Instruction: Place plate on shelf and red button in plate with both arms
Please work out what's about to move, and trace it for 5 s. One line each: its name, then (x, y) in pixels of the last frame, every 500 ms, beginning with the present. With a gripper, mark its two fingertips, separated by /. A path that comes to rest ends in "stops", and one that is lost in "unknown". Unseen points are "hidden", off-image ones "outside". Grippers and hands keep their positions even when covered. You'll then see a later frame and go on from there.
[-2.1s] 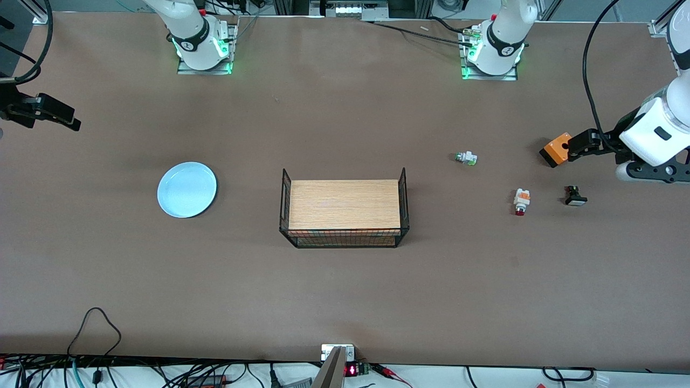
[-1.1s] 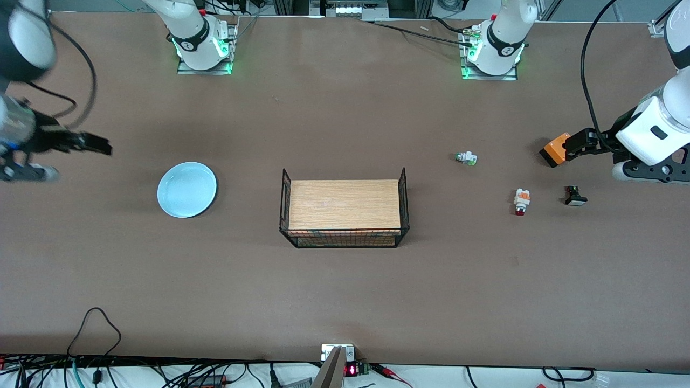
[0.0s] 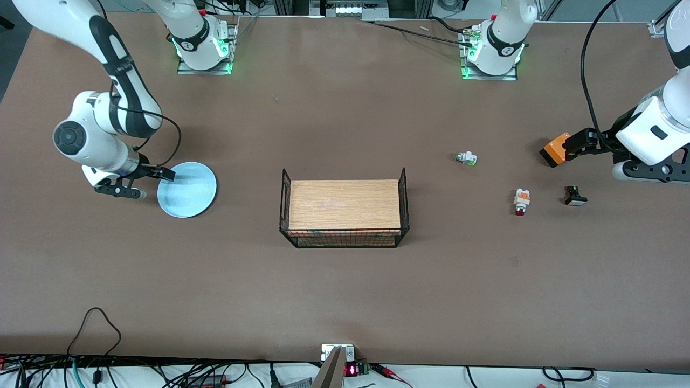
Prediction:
light blue plate: (187, 190) (187, 190) (189, 183) (185, 173) (189, 167) (203, 164) (257, 172) (308, 179) (336, 187) (343, 194) (349, 196)
robot's right gripper: (144, 174)/(170, 178) (158, 177)/(173, 180) (163, 176)/(167, 177) (153, 166)/(156, 166) (143, 155)/(146, 156) (164, 145)/(167, 147) (225, 146)/(228, 147) (287, 157)/(289, 159) (313, 159)/(315, 161) (316, 176)/(318, 178) (308, 178)/(318, 187)

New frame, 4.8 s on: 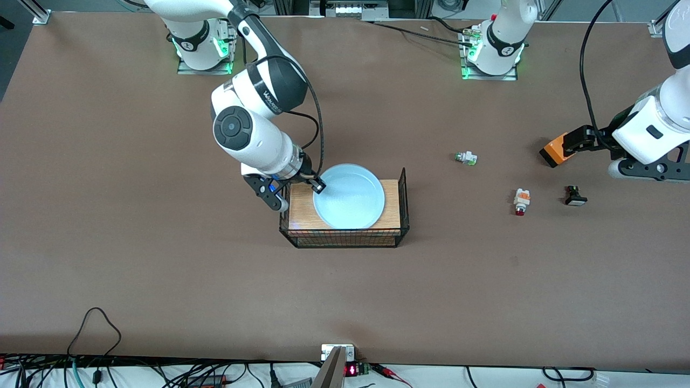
red button with white body: (522, 202) (522, 202) (522, 202) (522, 202) (522, 202) (519, 201) (511, 199) (458, 186) (386, 180) (349, 197) (347, 198)
robot's left gripper: (564, 154)/(608, 158) (560, 154)/(603, 157) (548, 176)/(584, 179) (512, 189)/(541, 196) (504, 196)/(531, 205) (510, 201)/(525, 207) (512, 201)/(524, 206) (446, 182)/(459, 186) (363, 182)/(377, 182) (340, 199)/(354, 199) (335, 196)/(358, 197)
robot's right gripper: (315, 180)/(319, 183) (286, 164)/(308, 180) (208, 148)/(242, 160) (94, 170)/(132, 174) (42, 149)/(84, 153) (47, 139)/(89, 140) (39, 132)/(82, 134) (43, 129)/(85, 131) (42, 125)/(85, 126) (42, 120)/(85, 121) (43, 119)/(86, 120)

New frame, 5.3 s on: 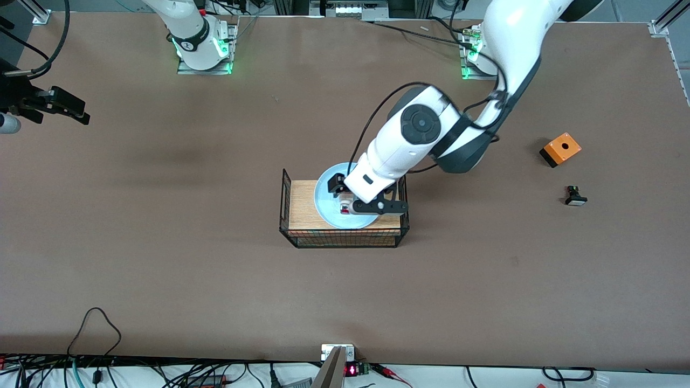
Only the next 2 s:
robot's left gripper: (333, 194)/(365, 195) (415, 165)/(453, 161) (518, 171)/(560, 175) (546, 151)/(587, 157) (563, 141)/(606, 145)

